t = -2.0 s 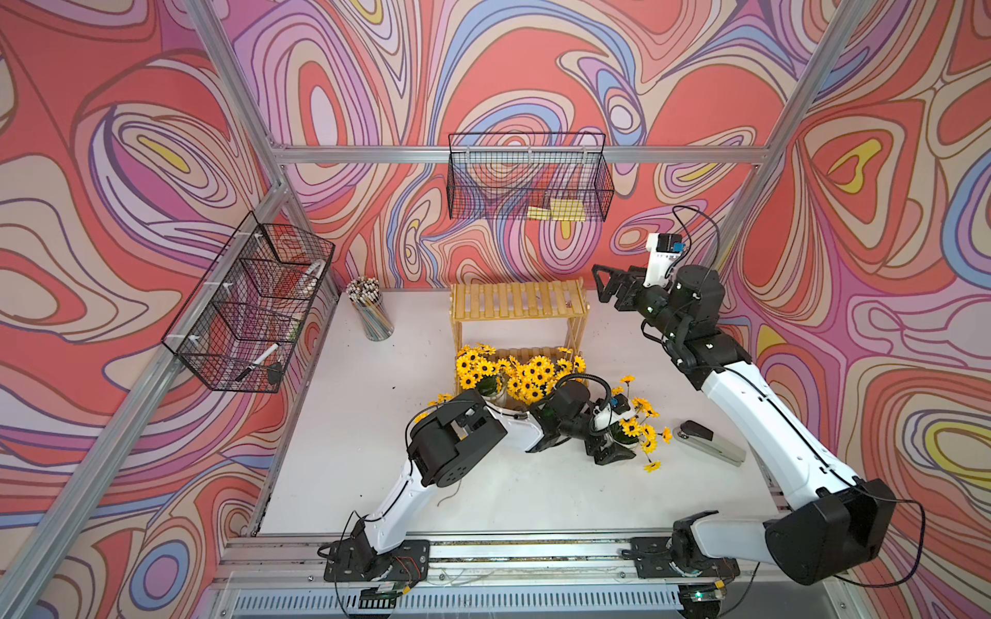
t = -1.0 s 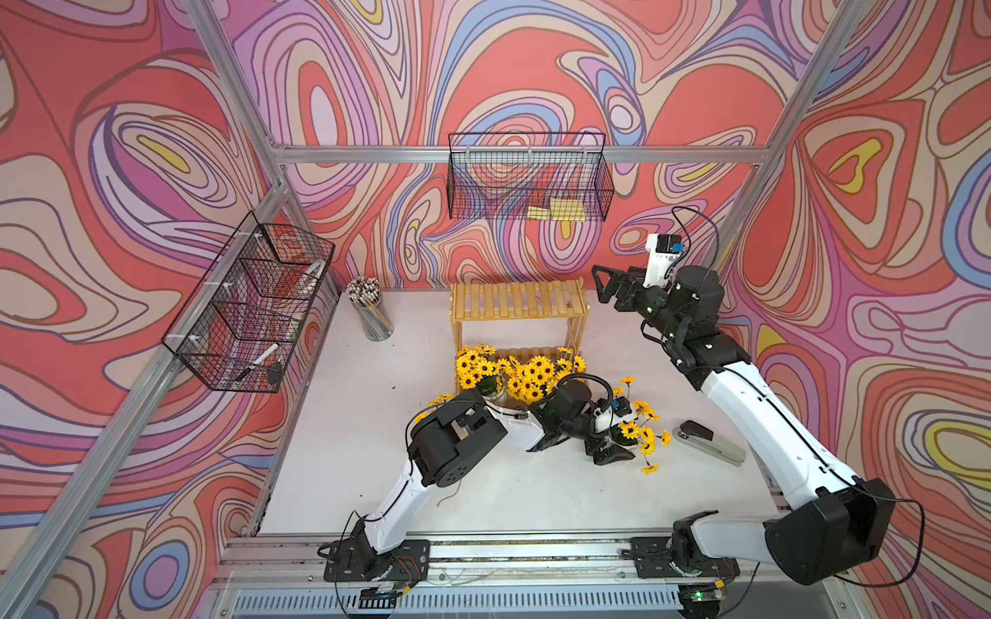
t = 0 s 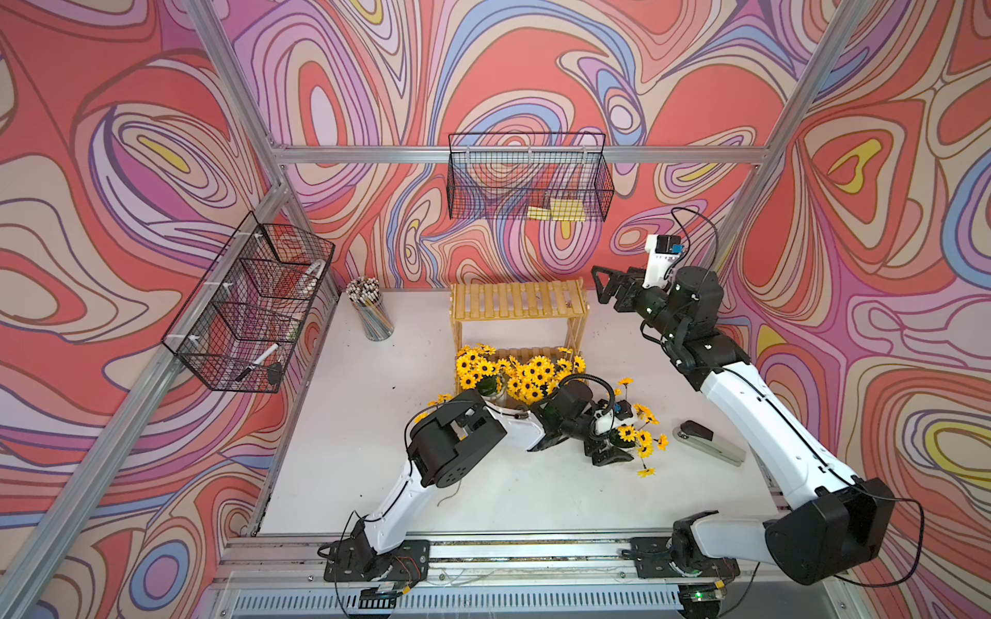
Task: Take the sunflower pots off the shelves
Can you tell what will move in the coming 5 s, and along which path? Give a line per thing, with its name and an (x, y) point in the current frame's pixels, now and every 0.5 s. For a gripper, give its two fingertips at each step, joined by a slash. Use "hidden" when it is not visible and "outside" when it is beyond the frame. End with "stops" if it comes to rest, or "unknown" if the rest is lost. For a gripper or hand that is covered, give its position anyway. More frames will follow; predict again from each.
robot's left gripper: (626, 424)/(632, 460) (625, 424)/(632, 461) (618, 425)/(626, 464) (608, 427)/(617, 466) (607, 417)/(618, 458) (603, 415)/(613, 459) (588, 388)/(602, 437) (516, 330)/(549, 369) (466, 305)/(508, 328) (445, 298)/(489, 316) (445, 299)/(488, 315)
robot's right gripper: (594, 268)/(628, 270) (594, 268)/(628, 270) (594, 268)/(628, 270) (592, 271)/(625, 272) (589, 282)/(621, 281) (590, 284)/(622, 282) (571, 304)/(605, 297) (552, 343)/(588, 331) (520, 398)/(555, 380) (515, 420)/(551, 408) (525, 408)/(560, 403)

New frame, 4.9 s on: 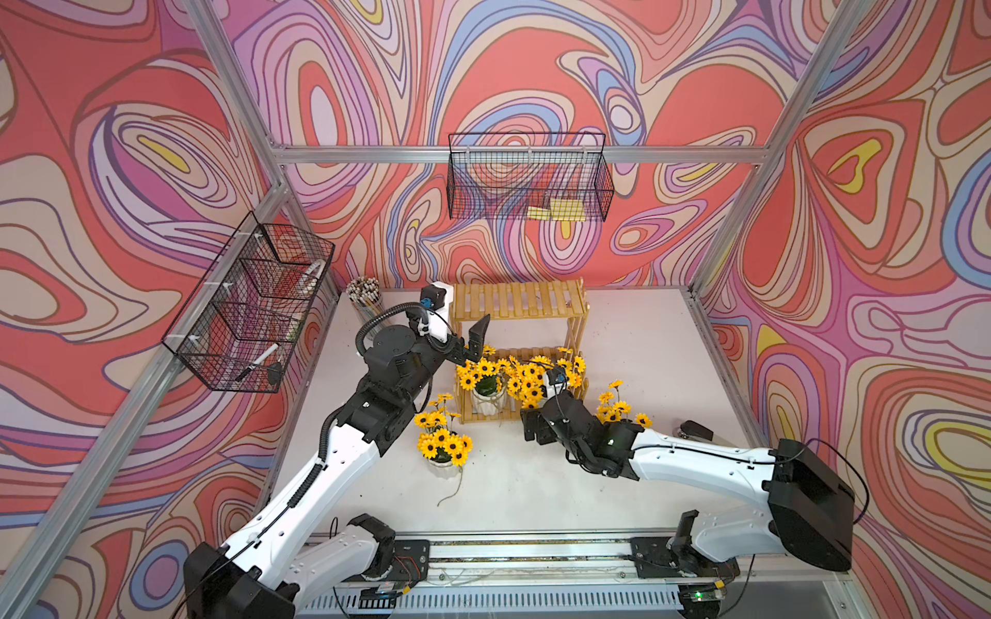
sunflower pot: (547, 382) (547, 381) (546, 377) (545, 373) (543, 365) stops
robot's right gripper: (521, 412)/(557, 405) (523, 408)/(557, 402) (524, 403)/(558, 398) (523, 394)/(557, 389) (518, 380)/(553, 378) (518, 375)/(552, 374) (515, 370)/(551, 370) (515, 380)/(550, 377) (507, 401)/(536, 385) (489, 397)/(516, 377) (486, 410)/(512, 388)

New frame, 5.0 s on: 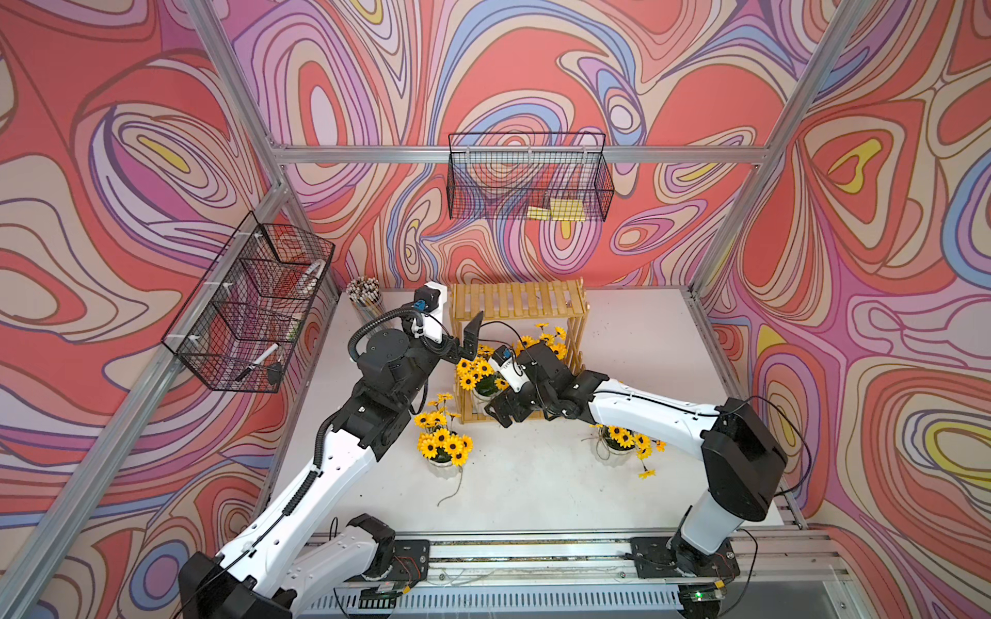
robot's right gripper: (486, 410)/(512, 388) (483, 412)/(509, 392) (477, 401)/(504, 381) (472, 396)/(498, 377) (469, 393)/(496, 374) (467, 391)/(492, 372) (466, 393)/(493, 373) (468, 398)/(495, 377) (468, 395)/(493, 376) (471, 401)/(496, 380) (478, 401)/(503, 378)

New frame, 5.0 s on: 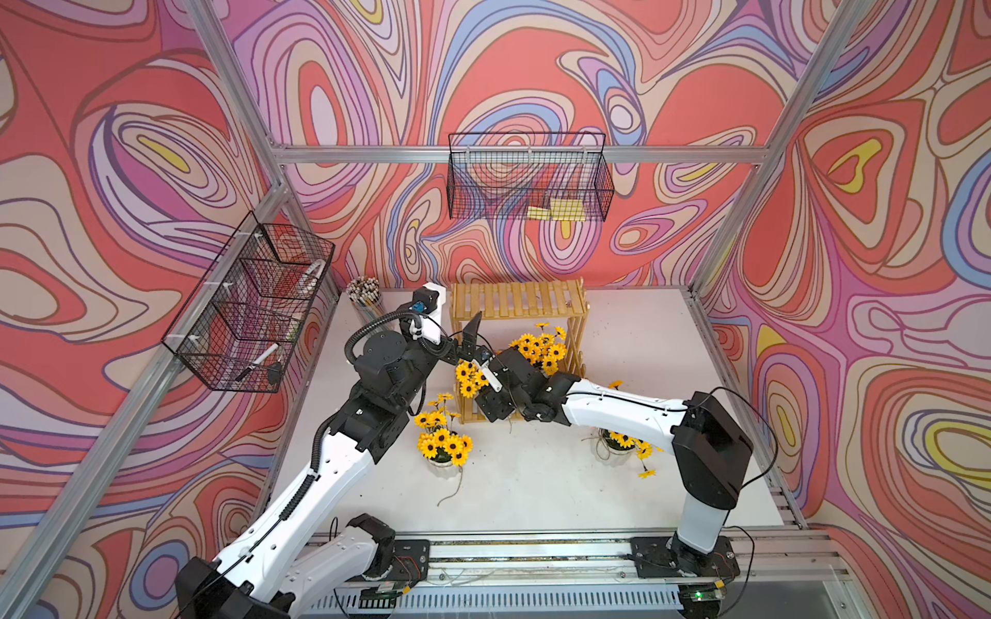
sunflower pot: (486, 387) (495, 396) (500, 415) (492, 426) (488, 433) stops
robot's right gripper: (478, 401)/(503, 378) (488, 411)/(513, 387) (493, 437)/(514, 411) (485, 445)/(504, 415) (483, 454)/(500, 424) (482, 455)/(499, 425) (482, 456)/(499, 425) (477, 455)/(496, 420) (477, 437)/(498, 401) (493, 386)/(525, 362) (506, 399)/(540, 382)

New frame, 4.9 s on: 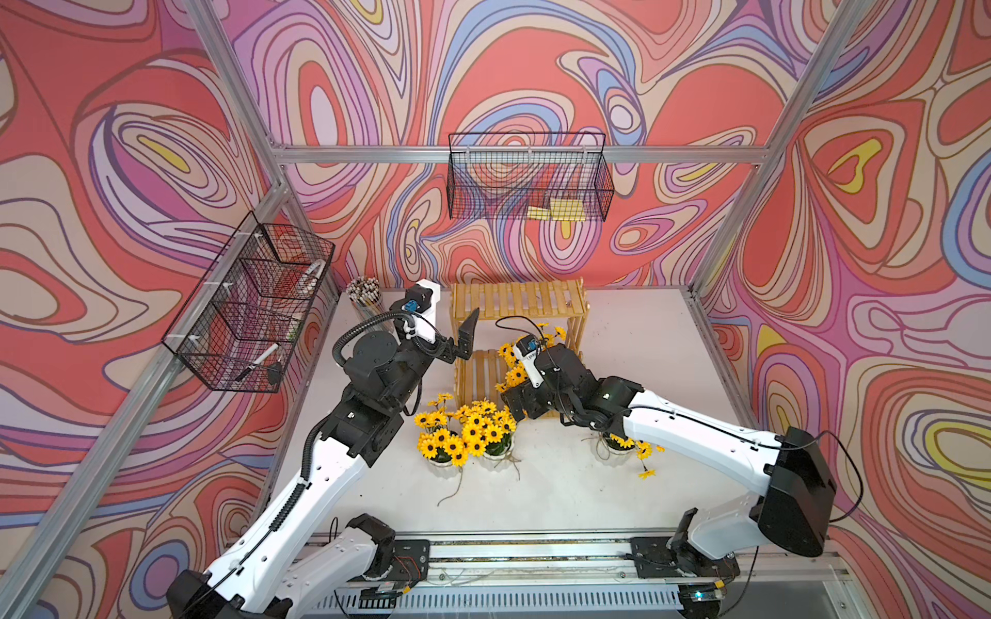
robot's right gripper: (502, 396)/(536, 377) (518, 394)/(553, 383) (520, 387)/(554, 378) (519, 376)/(553, 367) (518, 372)/(552, 362) stops

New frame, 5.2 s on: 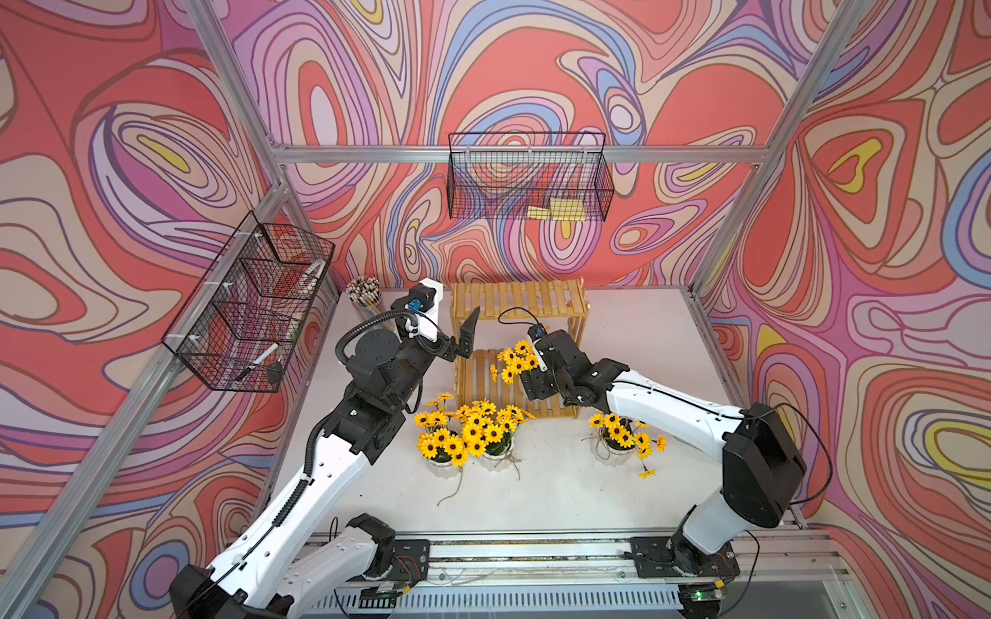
sunflower pot: (528, 370) (534, 384) (543, 407) (542, 415) (541, 424) stops
robot's right gripper: (523, 379)/(553, 365) (531, 393)/(562, 378) (538, 419)/(568, 401) (542, 437)/(572, 420) (538, 440)/(567, 423) (536, 442)/(565, 424) (536, 442)/(564, 424) (539, 443)/(567, 425) (538, 442)/(568, 422) (535, 440)/(567, 418) (534, 410)/(569, 389)

